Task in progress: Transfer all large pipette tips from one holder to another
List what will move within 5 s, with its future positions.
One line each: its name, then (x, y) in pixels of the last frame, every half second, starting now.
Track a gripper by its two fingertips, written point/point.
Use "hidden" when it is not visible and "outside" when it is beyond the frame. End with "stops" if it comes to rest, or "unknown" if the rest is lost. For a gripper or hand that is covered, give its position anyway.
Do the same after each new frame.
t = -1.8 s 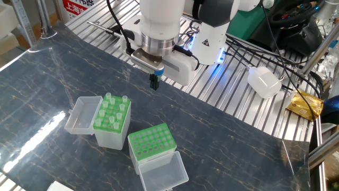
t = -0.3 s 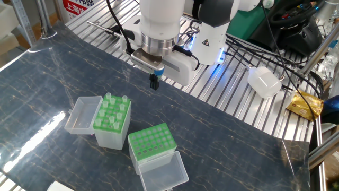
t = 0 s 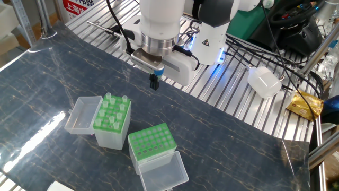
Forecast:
gripper: (155, 88)/(155, 88) (154, 88)/(154, 88) (152, 89)/(152, 89) (146, 91)/(146, 91) (141, 94)/(141, 94) (141, 94)/(141, 94) (141, 94)/(141, 94) (141, 94)/(141, 94) (136, 97)/(136, 97) (132, 98)/(132, 98) (129, 96)/(129, 96)

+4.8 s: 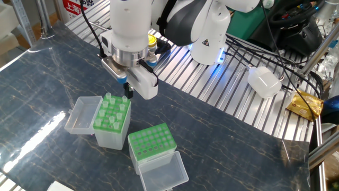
gripper: (130, 97)/(130, 97) (128, 95)/(128, 95) (126, 96)/(126, 96) (125, 96)/(125, 96) (125, 96)/(125, 96) (125, 96)/(125, 96) (118, 88)/(134, 103) (120, 89)/(135, 105) (120, 91)/(136, 107) stops

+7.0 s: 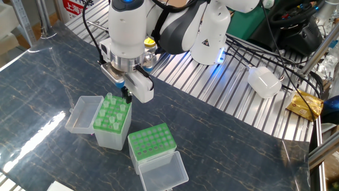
clear large pipette tip: (126, 112) (126, 112) (125, 106) (125, 100) (126, 96) (126, 92) (124, 88) (126, 84) (128, 84) (129, 85) (130, 86)
gripper: (121, 94)/(136, 109) (127, 100)/(129, 102) (126, 94)/(128, 96) (125, 89)/(127, 91) (126, 86)/(128, 88) (127, 81)/(129, 83) (125, 77)/(126, 78) (127, 73)/(128, 74) (128, 73)/(129, 75) (130, 76)/(131, 77) (130, 76)/(131, 78)

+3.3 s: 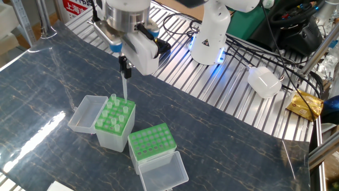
clear large pipette tip: (124, 85) (127, 83) (129, 84) (130, 86) (130, 86) (129, 86) (136, 85) (142, 84) (149, 87) (160, 95) (166, 103)
gripper: (125, 75)/(127, 77) (128, 73)/(129, 74) (129, 74)/(130, 76) (130, 76)/(131, 78) (130, 76)/(131, 78) (129, 76)/(131, 78) (130, 76)/(132, 77) (140, 74)/(142, 76) (149, 76)/(150, 77) (161, 85)/(163, 86) (166, 90)/(167, 92)

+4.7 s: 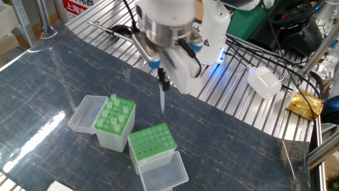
clear large pipette tip: (162, 97) (168, 107) (172, 116) (174, 124) (174, 125) (174, 125) (173, 126) (173, 129) (172, 133) (171, 138) (171, 142)
gripper: (163, 86)/(165, 88) (168, 94)/(170, 96) (175, 107)/(176, 109) (177, 114)/(178, 116) (177, 115)/(178, 117) (176, 115)/(177, 117) (176, 116)/(177, 118) (176, 119)/(177, 121) (177, 122)/(178, 124) stops

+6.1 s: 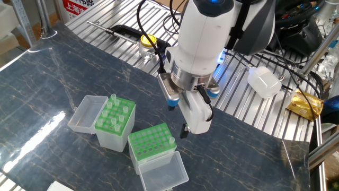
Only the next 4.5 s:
gripper: (173, 112)/(183, 135) (168, 109)/(182, 132) (161, 106)/(177, 128) (151, 103)/(169, 124) (141, 102)/(161, 121) (133, 102)/(152, 120) (125, 101)/(145, 117) (124, 98)/(140, 116) stops

